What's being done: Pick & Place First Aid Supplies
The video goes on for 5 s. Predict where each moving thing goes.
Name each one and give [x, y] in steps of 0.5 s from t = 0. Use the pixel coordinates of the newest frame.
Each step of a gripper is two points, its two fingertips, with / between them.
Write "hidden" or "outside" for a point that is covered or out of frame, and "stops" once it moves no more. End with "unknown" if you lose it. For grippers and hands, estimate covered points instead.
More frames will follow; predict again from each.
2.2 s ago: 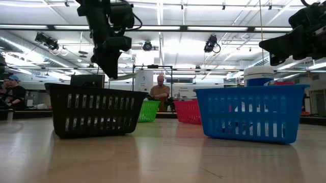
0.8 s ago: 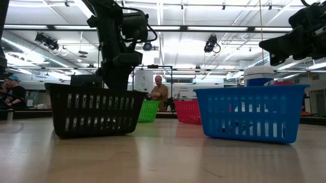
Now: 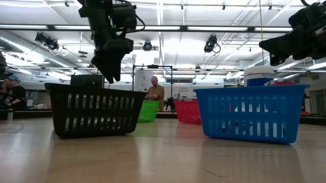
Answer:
robot's left gripper: [113, 83]/[119, 80] [106, 84]/[116, 81] [101, 85]/[115, 82] [98, 87]/[112, 84] [92, 97]/[108, 96] [94, 106]/[112, 105] [91, 115]/[110, 114] [93, 115]/[111, 114] [94, 120]/[111, 118] [98, 120]/[108, 119] [100, 120]/[107, 119]

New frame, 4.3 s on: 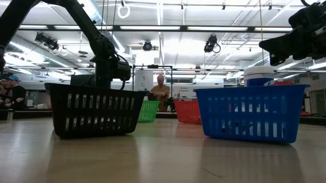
robot's left gripper: [96, 120]/[109, 119] [100, 120]/[107, 119] [99, 118]/[107, 118] [102, 112]/[109, 111] [111, 101]/[119, 100] [130, 96]/[138, 93] [136, 94]/[144, 90] [133, 95]/[138, 92] [124, 97]/[129, 95] [124, 98]/[132, 94] [125, 82]/[134, 78]

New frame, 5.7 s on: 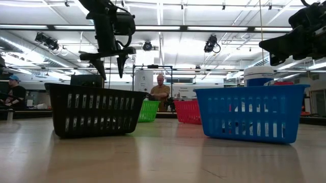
robot's left gripper: [106, 80]/[122, 77] [103, 91]/[123, 89] [107, 107]/[127, 105] [106, 111]/[126, 110] [104, 114]/[124, 113] [106, 114]/[126, 112] [106, 119]/[126, 117] [106, 119]/[124, 118] [110, 119]/[120, 118] [113, 119]/[120, 118] [113, 116]/[120, 115]

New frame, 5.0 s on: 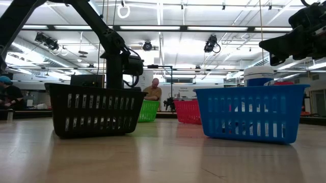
robot's left gripper: [113, 116]/[120, 115] [116, 100]/[123, 99] [123, 90]/[130, 88] [126, 88]/[133, 85] [126, 87]/[133, 85] [127, 87]/[132, 85] [127, 87]/[132, 85] [125, 88]/[134, 84] [131, 80]/[141, 75] [128, 81]/[138, 76] [127, 82]/[133, 78]

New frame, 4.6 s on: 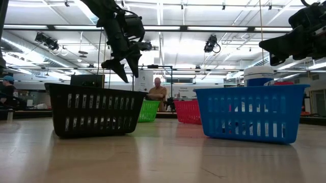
robot's left gripper: [128, 81]/[138, 76] [127, 82]/[133, 78] [125, 82]/[130, 77] [115, 85]/[126, 81] [123, 79]/[125, 77] [122, 73]/[129, 71] [121, 75]/[132, 71] [124, 73]/[135, 69] [126, 84]/[136, 81] [113, 97]/[123, 96] [111, 99]/[120, 99]

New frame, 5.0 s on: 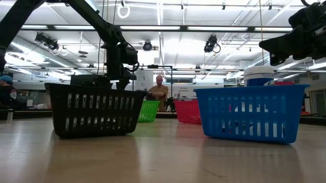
robot's left gripper: [111, 99]/[120, 99] [116, 104]/[126, 103] [117, 106]/[129, 104] [119, 113]/[132, 111] [119, 118]/[132, 116] [121, 118]/[131, 117] [123, 118]/[129, 117] [125, 118]/[127, 117] [126, 118]/[126, 117] [127, 114]/[127, 114] [131, 98]/[131, 98]

